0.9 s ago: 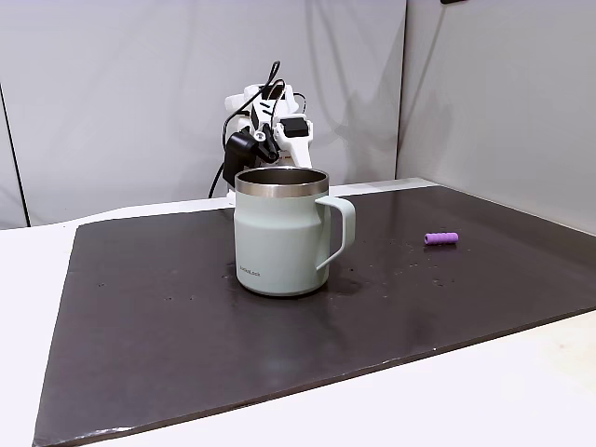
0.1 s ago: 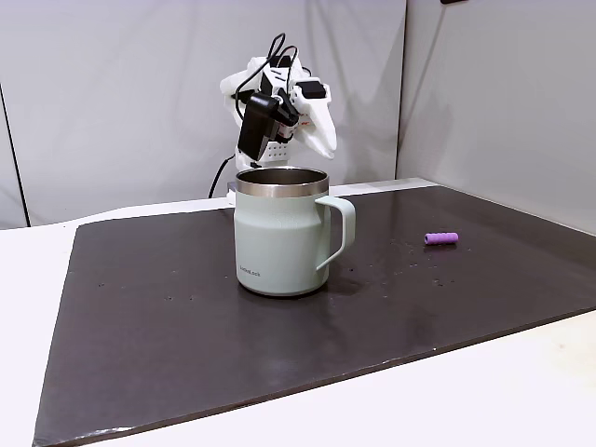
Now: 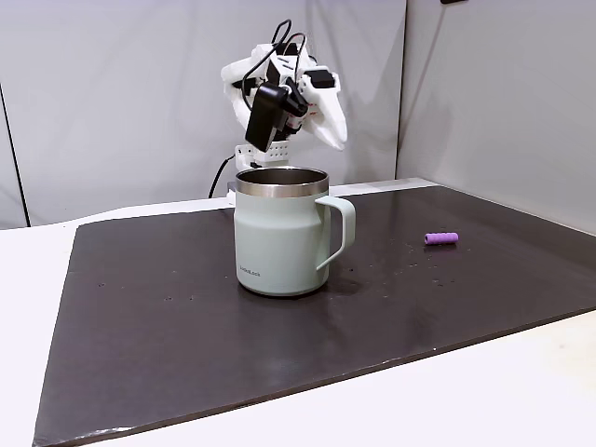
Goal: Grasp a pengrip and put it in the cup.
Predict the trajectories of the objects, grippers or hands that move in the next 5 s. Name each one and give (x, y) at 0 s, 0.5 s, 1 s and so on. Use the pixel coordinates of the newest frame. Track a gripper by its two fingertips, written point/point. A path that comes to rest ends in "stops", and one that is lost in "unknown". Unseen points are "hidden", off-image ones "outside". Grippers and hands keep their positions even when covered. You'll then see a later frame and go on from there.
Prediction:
purple pen grip: (441, 238) (441, 238) (441, 238) (441, 238) (441, 238) (441, 238) (440, 231) (433, 192) (380, 131) (288, 131) hidden
white robot gripper: (344, 142)/(341, 149) (399, 137)/(395, 143) (425, 164)/(419, 170) (433, 194)/(423, 195) (442, 225)/(426, 220) (444, 246)/(429, 238) (437, 234)/(430, 231) (427, 194)/(420, 192) (371, 130)/(364, 131) (277, 130)/(277, 132) (269, 156)/(269, 147)

